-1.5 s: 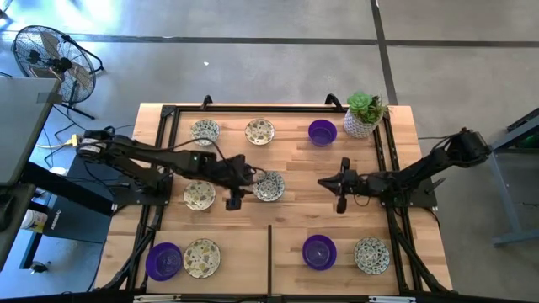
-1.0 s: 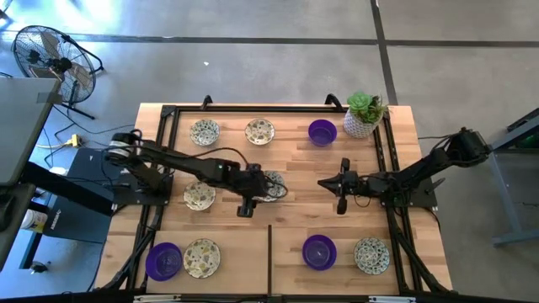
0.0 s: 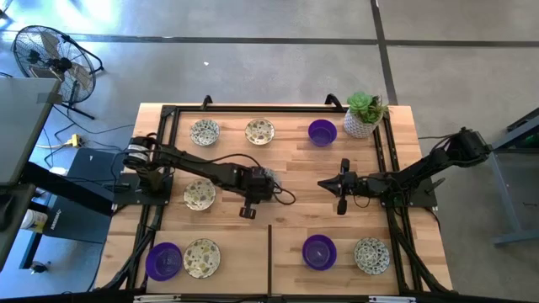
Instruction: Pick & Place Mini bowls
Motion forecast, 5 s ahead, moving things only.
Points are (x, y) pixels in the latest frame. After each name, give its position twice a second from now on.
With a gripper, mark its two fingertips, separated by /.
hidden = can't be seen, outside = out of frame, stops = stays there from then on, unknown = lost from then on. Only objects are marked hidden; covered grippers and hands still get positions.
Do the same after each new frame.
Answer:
green patterned mini bowl: (266, 184) (251, 195) (236, 205) (236, 223) (239, 233) (240, 238) (244, 244) (245, 248) (245, 252) stops
robot's left gripper: (260, 198)/(260, 198) (248, 197)/(247, 197) (232, 216)/(232, 217) (233, 239)/(233, 240) (237, 251)/(237, 252) (239, 256)/(239, 256) (241, 261)/(241, 261) (242, 265)/(242, 266) (239, 269)/(238, 274) (237, 268)/(235, 277) (241, 257)/(241, 258)

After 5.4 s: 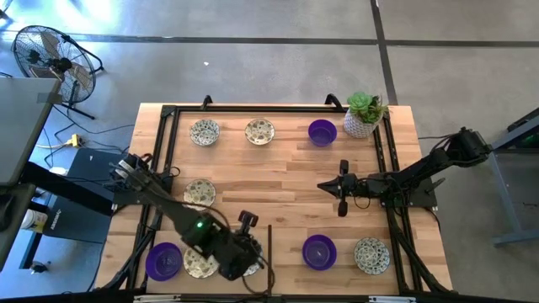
robot's left gripper: (256, 246)/(256, 246) (256, 240)/(256, 240) (250, 215)/(250, 215) (250, 194)/(250, 194) (250, 181)/(250, 181) (251, 173)/(251, 173) (250, 171)/(250, 171) (247, 175)/(247, 175) (240, 187)/(240, 187) (202, 196)/(203, 201) (200, 200)/(201, 211)
robot's right gripper: (317, 186)/(317, 186) (317, 187)/(317, 187) (317, 185)/(317, 185) (315, 177)/(315, 177) (312, 171)/(312, 171) (310, 163)/(310, 163) (308, 169)/(308, 169) (306, 159)/(306, 159) (307, 148)/(307, 148) stops

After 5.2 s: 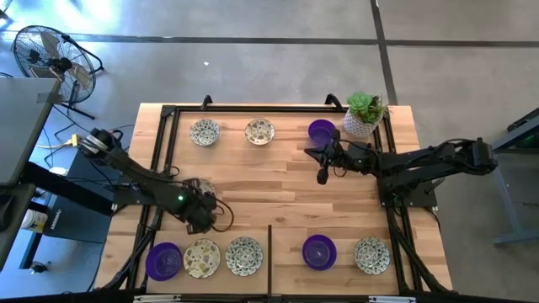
cream floral mini bowl: (200, 194) (200, 192) (202, 194) (202, 206) (194, 231) (196, 242) (200, 247) (201, 250) (202, 253) stops
robot's left gripper: (201, 200)/(202, 211) (204, 200)/(205, 206) (203, 202)/(203, 203) (205, 223)/(205, 223) (195, 249)/(195, 250) (201, 262)/(201, 263) (204, 265)/(204, 266) (204, 270)/(204, 271) stops
robot's right gripper: (305, 150)/(305, 150) (305, 150)/(305, 150) (304, 152)/(304, 152) (304, 153)/(304, 153) (304, 153)/(304, 153) (304, 158)/(304, 158) (303, 161)/(303, 161) (303, 161)/(303, 161) (303, 163)/(303, 163) stops

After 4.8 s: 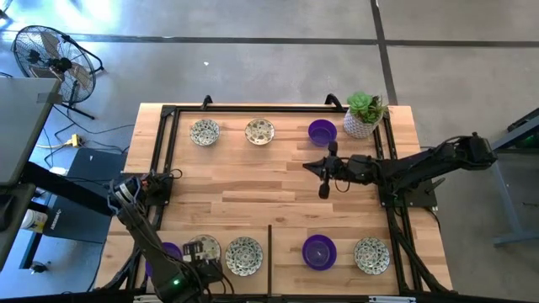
robot's left gripper: (205, 271)/(205, 273) (208, 275)/(208, 276) (206, 274)/(207, 279) (205, 271)/(205, 276) (201, 267)/(202, 278) (216, 254)/(215, 262) (240, 233)/(240, 233) (238, 186)/(238, 186) (226, 141)/(226, 141) (218, 142)/(220, 145) (208, 135)/(212, 144)

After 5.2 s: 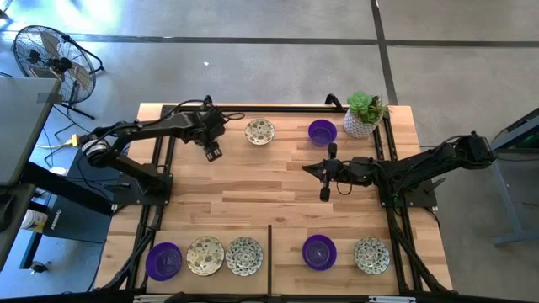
green patterned mini bowl: hidden hidden hidden (216, 177) (226, 188) (230, 195) (230, 197) (231, 199) stops
robot's left gripper: (209, 135)/(213, 144) (209, 143)/(210, 143) (214, 166)/(214, 166) (226, 191)/(226, 191) (233, 203)/(233, 203) (235, 201)/(236, 206) (233, 206)/(234, 211) (231, 202)/(233, 212) (228, 192)/(230, 203) (217, 190)/(219, 197) (222, 184)/(223, 189)

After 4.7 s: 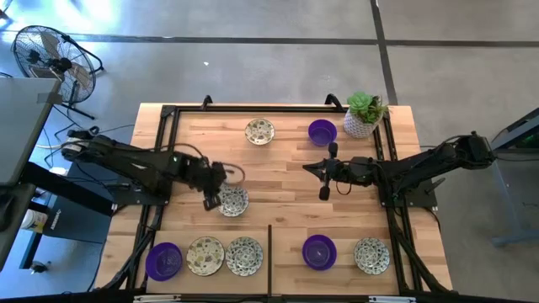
green patterned mini bowl: (232, 201) (231, 202) (229, 204) (228, 204) (231, 201) (235, 211) (239, 225) (243, 239) (243, 246) (242, 253) (242, 254)
robot's left gripper: (219, 185)/(221, 190) (221, 181)/(225, 190) (224, 187)/(225, 194) (223, 190)/(223, 191) (231, 183)/(231, 184) (236, 212)/(236, 212) (239, 221)/(239, 221) (242, 226)/(242, 226) (242, 235)/(242, 235) (240, 238)/(241, 239) (241, 239)/(241, 240)

